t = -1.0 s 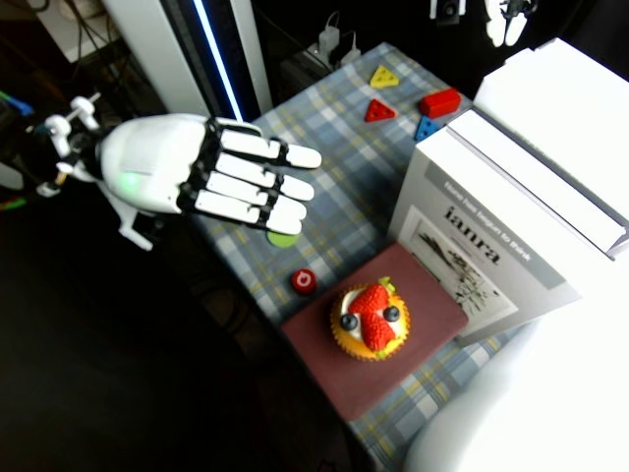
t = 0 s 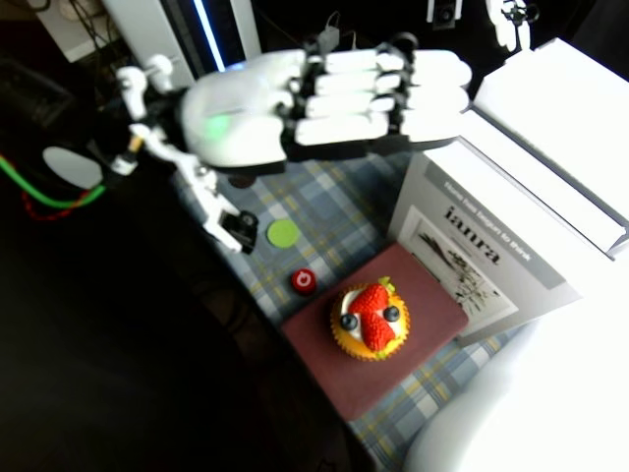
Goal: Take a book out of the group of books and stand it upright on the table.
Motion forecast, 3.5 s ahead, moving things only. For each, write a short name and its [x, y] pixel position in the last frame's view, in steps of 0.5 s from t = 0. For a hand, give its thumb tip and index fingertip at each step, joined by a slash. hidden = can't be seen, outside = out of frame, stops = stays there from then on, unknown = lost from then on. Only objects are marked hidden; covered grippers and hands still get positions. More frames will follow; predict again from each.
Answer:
black book: [494, 222] [494, 222] [490, 210] [457, 175] [424, 140] [399, 131] [378, 140] [358, 149]
left white robot hand: [346, 79]/[456, 61] [398, 116]/[494, 96] [387, 118]/[480, 106] [359, 96]/[439, 73] [332, 74]/[399, 39] [314, 74]/[376, 38] [302, 90]/[363, 58] [291, 106]/[351, 79]
right white robot hand: [510, 49]/[525, 48] [494, 63]/[509, 61] [493, 66]/[507, 62] [495, 63]/[509, 60] [497, 60]/[510, 59] outside outside outside

